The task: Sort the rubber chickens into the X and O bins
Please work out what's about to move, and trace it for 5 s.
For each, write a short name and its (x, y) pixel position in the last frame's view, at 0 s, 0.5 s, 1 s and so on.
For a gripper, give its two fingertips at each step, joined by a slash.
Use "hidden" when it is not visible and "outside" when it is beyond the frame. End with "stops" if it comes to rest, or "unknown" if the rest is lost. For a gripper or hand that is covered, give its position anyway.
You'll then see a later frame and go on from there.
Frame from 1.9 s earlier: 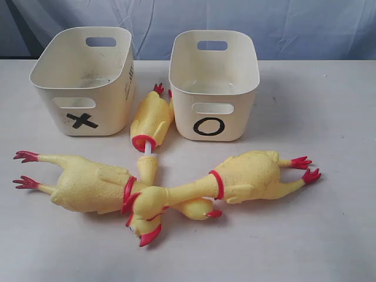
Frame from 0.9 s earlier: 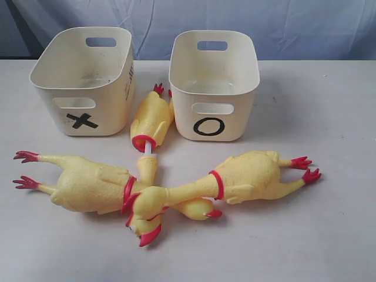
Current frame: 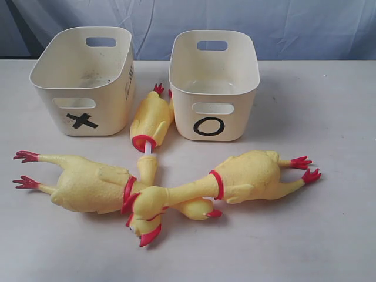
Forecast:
whole rubber chicken: (229, 184) (229, 184) (229, 184) (229, 184) (233, 190) (244, 203) (218, 126) (179, 11) (207, 39) (214, 40) (208, 52)
whole rubber chicken: (106, 188) (106, 188) (106, 188) (106, 188) (109, 187) (117, 186) (120, 188) (121, 192) stops
robot's right gripper: outside outside (286, 129)/(292, 112) (241, 189)/(242, 153) (230, 209)/(223, 166) (250, 230)/(235, 195) (248, 158)/(237, 115) (134, 10)/outside (178, 59)/(206, 55) (177, 38)/(210, 32) (174, 41)/(212, 34)

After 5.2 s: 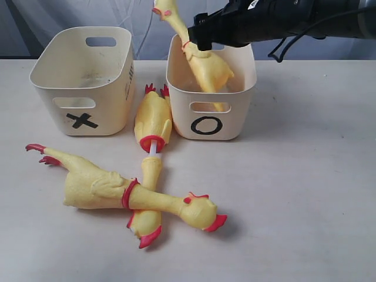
whole rubber chicken: (203, 61) (205, 65) (205, 65) (205, 65) (205, 65) (205, 65) (204, 62) (202, 58) (206, 64) (209, 68) (210, 69)
whole rubber chicken: (121, 192) (121, 192) (121, 192) (113, 191) (86, 166) (113, 45) (160, 16) (200, 10) (207, 35) (190, 26) (188, 26)
cream bin marked O: (211, 85) (211, 85) (211, 85) (211, 85) (211, 85) (211, 85) (210, 81) (209, 75) (212, 82) (214, 86) (214, 86)
robot's right gripper: (173, 44)/(212, 37) (116, 139)/(136, 100) (71, 220)/(85, 166) (74, 237)/(84, 195) (4, 229)/(9, 199) (6, 6)/outside outside outside (175, 40)/(189, 36) (159, 14)/(185, 7) (147, 35)/(174, 22)

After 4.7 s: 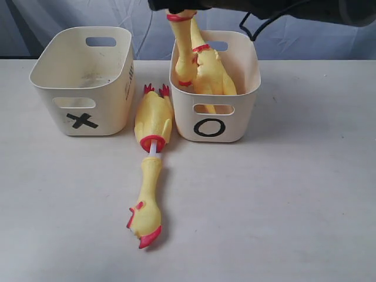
whole rubber chicken: (182, 13) (192, 34) (194, 51) (194, 51) (194, 51) (194, 51) (194, 51) (194, 51) (194, 51) (195, 50) (200, 50)
rubber chicken head and neck: (147, 203) (147, 203) (147, 203) (147, 203) (148, 203) (135, 224) (93, 47) (76, 47) (88, 80) (106, 79) hidden
headless rubber chicken body: (154, 119) (154, 119) (154, 119) (154, 119) (154, 119) (148, 121) (147, 121) (147, 121) (147, 121) (148, 120) (139, 114)
robot's right gripper: outside (156, 40)/(182, 27) (174, 63)/(208, 49) (110, 133)/(151, 117) (105, 229)/(145, 205) (128, 262)/(140, 254) (23, 36)/(36, 29) (11, 58)/(54, 25) (109, 133)/(109, 98) (106, 158)/(116, 128) (120, 154)/(123, 141)

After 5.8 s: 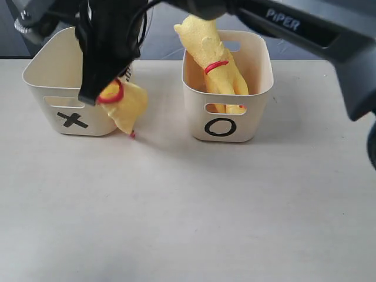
rubber chicken head and neck: hidden (107, 81) (106, 80) (101, 76) stops
headless rubber chicken body: (124, 105) (110, 39) (55, 28) (94, 70) stops
robot's right gripper: (81, 91)/(83, 88) outside outside (50, 31)/outside (46, 38)/(49, 35) (214, 205)/(214, 205) (340, 139)/(340, 139) outside outside outside outside

